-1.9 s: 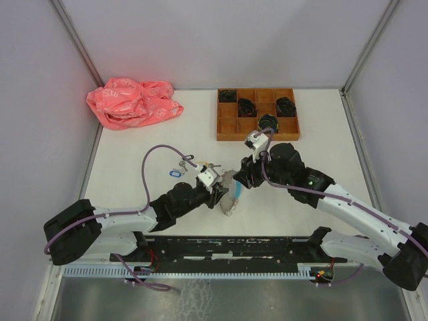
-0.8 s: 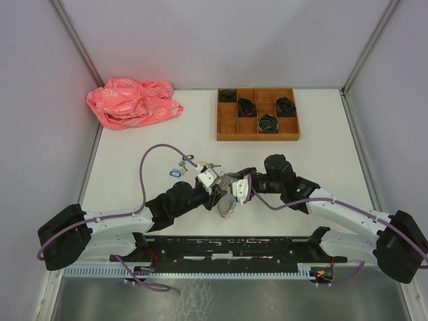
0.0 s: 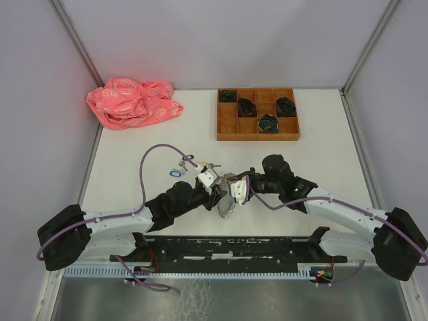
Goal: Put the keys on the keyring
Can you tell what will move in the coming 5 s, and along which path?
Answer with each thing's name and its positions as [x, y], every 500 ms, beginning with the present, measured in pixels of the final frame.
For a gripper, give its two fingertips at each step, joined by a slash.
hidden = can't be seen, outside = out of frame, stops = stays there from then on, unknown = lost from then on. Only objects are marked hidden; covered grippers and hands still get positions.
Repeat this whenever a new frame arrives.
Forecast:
robot's left gripper: [223, 187]/[227, 191] [223, 187]/[227, 191] [224, 187]/[227, 191] [224, 188]/[227, 191] [224, 188]/[227, 191] [224, 188]/[227, 191] [224, 188]/[227, 191] [221, 185]/[224, 189] [224, 179]/[225, 184] [229, 194]/[229, 199] [227, 197]/[227, 202]
robot's right gripper: [228, 182]/[227, 179] [227, 181]/[227, 177] [226, 185]/[225, 177] [225, 184]/[225, 179] [228, 180]/[228, 177] [226, 181]/[226, 178] [225, 181]/[225, 178] [231, 173]/[235, 162] [242, 169]/[255, 155] [240, 189]/[251, 175] [232, 203]/[237, 194]

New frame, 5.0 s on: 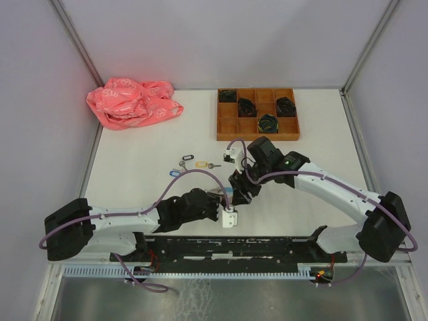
large keyring with blue handle and tagged keys: [224, 195] [223, 195] [223, 195] [223, 195] [223, 195] [223, 196] [227, 190] [231, 183] stops
robot's left gripper: [227, 197]/[227, 202] [227, 196]/[227, 201] [226, 196]/[227, 201] [226, 195]/[227, 200] [227, 195]/[227, 200] [227, 196]/[227, 201] [227, 195]/[228, 200] [229, 191]/[232, 196] [231, 190]/[234, 194] [231, 189]/[234, 193] [234, 187]/[237, 191]
robot's right gripper: [233, 203]/[239, 193] [230, 203]/[233, 196] [232, 202]/[233, 200] [232, 201]/[234, 197] [233, 201]/[234, 198] [234, 200]/[234, 200] [238, 187]/[240, 184] [246, 190]/[252, 188] [242, 187]/[247, 187] [239, 185]/[243, 185] [238, 183]/[240, 183]

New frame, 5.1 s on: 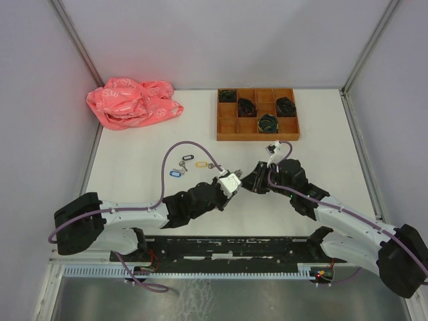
large keyring with blue handle and tagged keys: [232, 183] [232, 192] [235, 191] [239, 184] [243, 179] [253, 179] hidden [251, 180] [242, 187] [240, 189] [238, 189]
robot's left gripper: [234, 187]/[237, 191] [236, 187]/[240, 191] [233, 185]/[238, 190] [221, 176]/[229, 185] [212, 158]/[221, 164] [208, 154]/[218, 159] [217, 157]/[225, 163] [231, 169]/[234, 176] [236, 176]/[237, 184] stops
robot's right gripper: [238, 182]/[240, 182] [239, 179]/[239, 179] [243, 176]/[243, 176] [246, 170]/[246, 170] [247, 170]/[247, 170] [260, 159]/[260, 159] [250, 165]/[250, 165] [246, 168]/[246, 168] [242, 173]/[242, 173] [241, 175]/[241, 175] [241, 176]/[241, 176]

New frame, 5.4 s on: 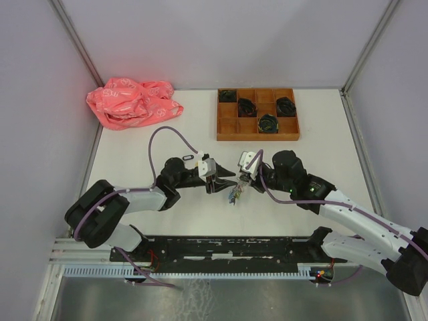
large keyring with blue handle and tagged keys: [237, 190] [237, 190] [237, 190] [234, 187] [226, 191] [225, 194] [224, 196] [225, 196] [228, 193] stops
robot's left gripper: [236, 175]/[237, 182] [239, 175]/[239, 180] [239, 179]/[239, 180] [234, 177]/[234, 177] [225, 181]/[225, 181] [223, 183]/[223, 183] [223, 184]/[223, 184] [223, 184]/[223, 184] [223, 181]/[224, 187] [222, 175]/[224, 183] [227, 177]/[228, 181]
robot's right gripper: [240, 177]/[240, 177] [240, 178]/[240, 178] [240, 178]/[240, 178] [241, 179]/[244, 171] [236, 184]/[239, 174] [227, 186]/[229, 177] [224, 186]/[225, 180] [224, 185]/[224, 183] [227, 183]/[227, 183] stops

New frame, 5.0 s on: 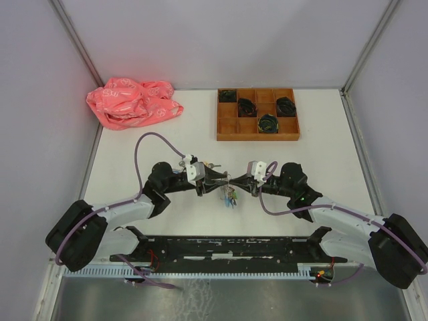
large keyring with blue handle and tagged keys: [229, 191] [229, 191] [229, 189] [230, 190] [231, 190] [231, 188] [232, 187] [240, 186] [240, 187] [241, 188] [244, 189]
robot's left gripper: [227, 177]/[228, 181] [227, 180]/[227, 184] [227, 183]/[227, 183] [230, 185]/[230, 185] [229, 186]/[229, 186] [229, 186]/[229, 186] [217, 167]/[219, 171] [189, 157]/[199, 161] [172, 159]/[184, 159] [178, 159]/[187, 158] [184, 161]/[189, 160]
robot's right gripper: [229, 181]/[229, 181] [229, 181]/[229, 181] [230, 184]/[230, 183] [234, 185]/[235, 177] [233, 185]/[233, 180] [231, 184]/[231, 184] [234, 181]/[234, 181] [241, 173]/[241, 173] [246, 175]/[246, 175] stops

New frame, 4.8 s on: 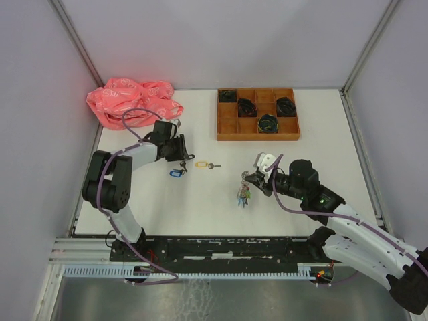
key with black tag: [187, 162] [188, 164] [189, 164] [180, 163] [188, 189] [206, 184] [211, 181] stops
robot's left gripper: [183, 159]/[188, 158] [184, 163]/[188, 162] [186, 163]/[186, 163] [177, 161]/[177, 161] [185, 189]/[185, 189] [202, 184]/[202, 184] [205, 176]/[209, 178] [200, 181]/[207, 183] [204, 177]/[208, 179] [206, 181]/[207, 181] [207, 181]/[207, 181]

